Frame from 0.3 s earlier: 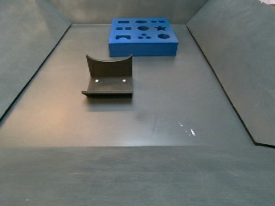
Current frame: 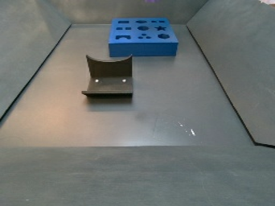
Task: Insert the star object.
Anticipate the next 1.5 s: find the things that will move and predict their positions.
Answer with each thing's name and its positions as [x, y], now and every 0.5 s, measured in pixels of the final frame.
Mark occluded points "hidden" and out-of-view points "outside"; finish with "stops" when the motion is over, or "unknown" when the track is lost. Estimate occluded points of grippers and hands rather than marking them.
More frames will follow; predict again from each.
purple star peg: [150, 1] [157, 7] [164, 13] [164, 15]

